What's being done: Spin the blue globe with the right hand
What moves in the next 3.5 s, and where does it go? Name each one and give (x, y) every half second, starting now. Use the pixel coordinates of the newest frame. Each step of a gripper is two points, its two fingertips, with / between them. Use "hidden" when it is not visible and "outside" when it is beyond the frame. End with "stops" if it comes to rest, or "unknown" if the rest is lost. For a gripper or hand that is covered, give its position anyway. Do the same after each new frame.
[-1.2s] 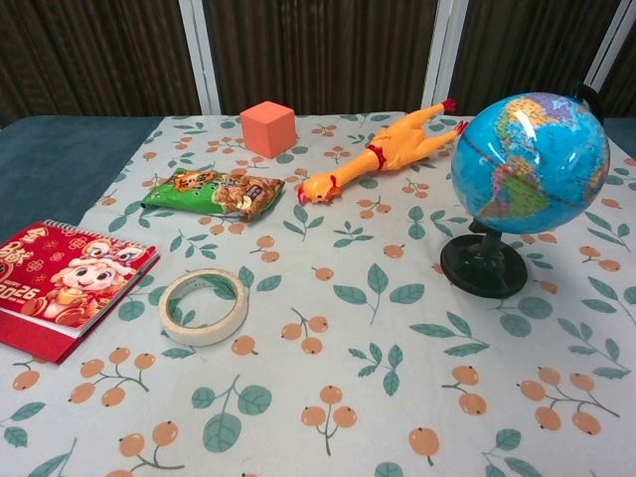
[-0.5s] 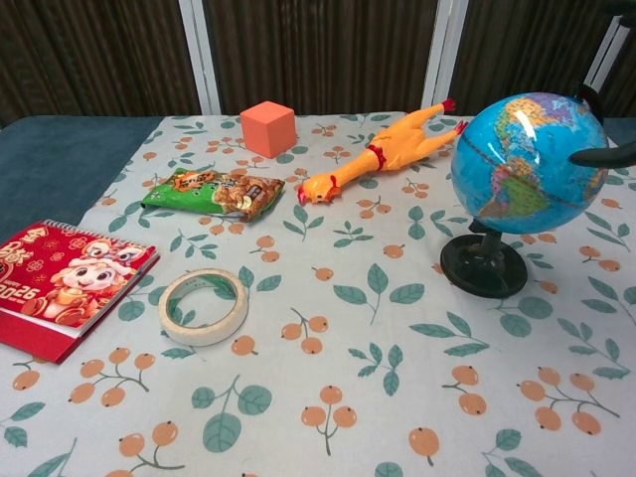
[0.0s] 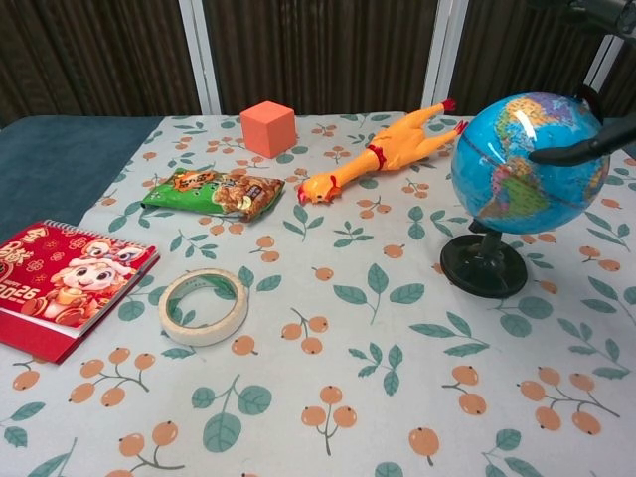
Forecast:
right gripper: (529, 156)/(527, 2) (557, 164)/(559, 15) (588, 173)/(589, 31) outside (556, 163)/(581, 2) (553, 164)/(554, 9) (586, 174)/(578, 28) (620, 179)/(609, 40)

